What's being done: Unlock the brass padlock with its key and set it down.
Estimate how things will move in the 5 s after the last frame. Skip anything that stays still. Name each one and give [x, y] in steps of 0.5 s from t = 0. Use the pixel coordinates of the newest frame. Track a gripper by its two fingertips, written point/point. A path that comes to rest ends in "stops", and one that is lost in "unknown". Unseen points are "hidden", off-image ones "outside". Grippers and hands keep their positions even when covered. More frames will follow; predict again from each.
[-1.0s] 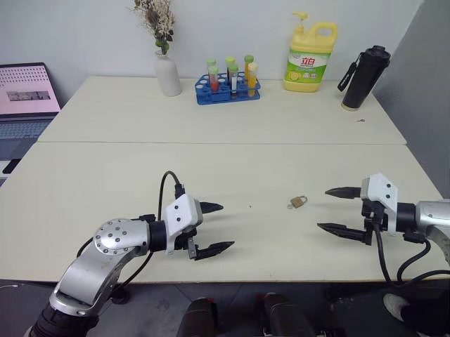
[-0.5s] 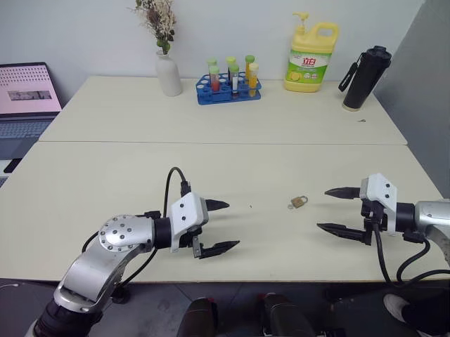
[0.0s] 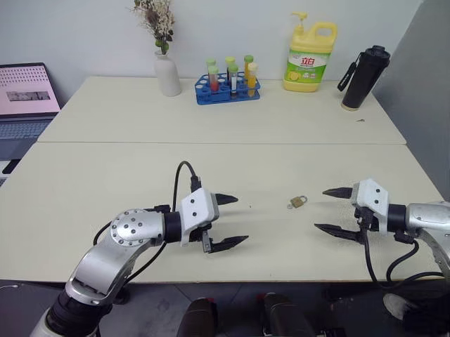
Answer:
brass padlock: [299, 201] [299, 201] [298, 203] [294, 198] [285, 183] [275, 168] [270, 165] [267, 166] stops
small silver key: [290, 206] [290, 206] [289, 205] [284, 199] [275, 184] [265, 169] [259, 166] [256, 167] stops
left gripper: [238, 199]/[249, 237] [240, 204]/[250, 242] [237, 205]/[248, 243] [237, 199]/[249, 234] [240, 183]/[255, 211] [243, 166]/[260, 189] [248, 161]/[263, 178] [254, 164]/[261, 173] [256, 166]/[259, 171] [257, 167]/[259, 171] [257, 163]/[264, 176]
right gripper: [322, 192]/[314, 225] [297, 191]/[302, 219] [295, 196]/[298, 212] [290, 193]/[292, 203] [281, 178]/[283, 189] [272, 162]/[273, 174] [267, 159]/[268, 171] [265, 159]/[265, 171] stops

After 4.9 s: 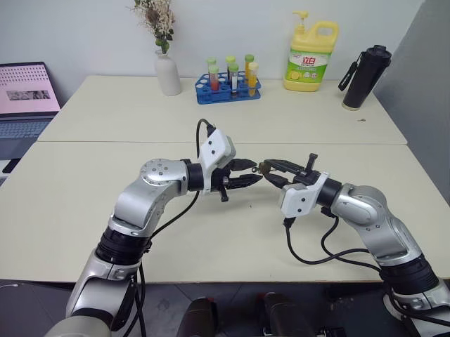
brass padlock: [266, 168] [265, 168] [264, 168] [265, 168] [266, 169] [269, 178] [269, 184] [268, 190] [259, 194] [256, 203] [258, 210]
small silver key: [256, 169] [254, 169] [252, 168] [252, 168] [252, 168] [255, 175] [255, 181] [255, 184] [247, 190] [245, 201] [248, 208]
left gripper: [257, 164]/[263, 177] [255, 159]/[266, 173] [261, 163]/[270, 174] [264, 166]/[268, 171] [264, 167]/[268, 173] [266, 174]/[271, 182] [266, 179]/[271, 188] [266, 183]/[271, 192] [257, 189]/[262, 196] [256, 199]/[259, 205] [259, 205]/[262, 210]
right gripper: [264, 161]/[264, 174] [262, 161]/[262, 176] [260, 161]/[261, 176] [265, 165]/[264, 180] [288, 185]/[283, 201] [278, 180]/[277, 187] [274, 179]/[274, 182] [273, 186]/[273, 190] [283, 211]/[283, 218] [286, 210]/[283, 233] [288, 206]/[280, 238]

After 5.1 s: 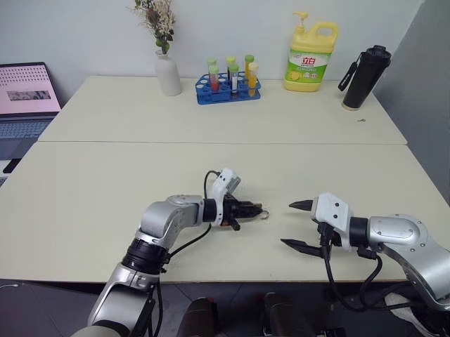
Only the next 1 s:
small silver key: [248, 210] [243, 219] [245, 219]
left gripper: [260, 206]/[263, 211] [243, 171]/[257, 191] [210, 194]/[219, 224]
right gripper: [288, 206]/[280, 239] [291, 205]/[282, 239] [297, 205]/[291, 239]

